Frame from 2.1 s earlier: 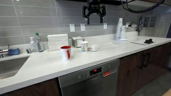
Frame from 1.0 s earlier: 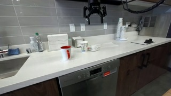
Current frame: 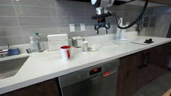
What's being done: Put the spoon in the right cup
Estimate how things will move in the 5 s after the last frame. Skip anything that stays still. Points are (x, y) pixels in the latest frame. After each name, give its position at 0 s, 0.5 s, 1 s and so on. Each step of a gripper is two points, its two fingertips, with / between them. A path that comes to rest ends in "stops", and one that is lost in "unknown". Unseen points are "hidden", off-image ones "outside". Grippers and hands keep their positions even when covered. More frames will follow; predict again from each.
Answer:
white plastic spoon: (101, 45) (101, 45) (101, 45) (101, 45) (101, 45) (101, 45) (101, 45) (101, 44) (101, 42) (101, 41) (100, 37)
gripper: (107, 34)/(99, 34) (109, 36)/(102, 36) (108, 36)/(101, 36) (108, 37)/(101, 37) (107, 41)/(102, 41) (105, 44)/(100, 43) (104, 44)/(99, 43) (103, 45)/(99, 44) (101, 45)/(101, 44) (102, 42)/(101, 42) (102, 36)/(101, 36)

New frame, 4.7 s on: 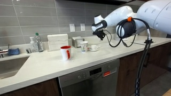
white plastic spoon: (102, 40) (99, 35) (96, 33) (95, 32) (94, 34) (94, 37) (94, 35) (93, 34) (90, 34) (87, 35) (86, 37)
gripper: (103, 40)/(102, 40) (101, 35)/(100, 34) (98, 32)/(97, 32) (97, 31)/(96, 31) (94, 33)/(93, 33) (95, 37)/(94, 37) (96, 34)/(95, 35) (94, 34)/(93, 34) (92, 33)/(91, 33) (88, 34)/(87, 34) (86, 36)/(85, 36)

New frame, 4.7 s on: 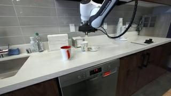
white plastic spoon: (86, 36) (85, 38) (84, 39) (84, 40) (84, 42) (84, 43) stops
gripper: (87, 34)/(86, 34) (86, 36)/(85, 35) (84, 36)/(83, 36) (85, 38)/(83, 38) (84, 40)/(83, 40) (84, 40)/(83, 40) (86, 40)/(83, 40) (87, 39)/(82, 40) (86, 34)/(78, 35) (88, 35)/(79, 35) (91, 33)/(82, 33)

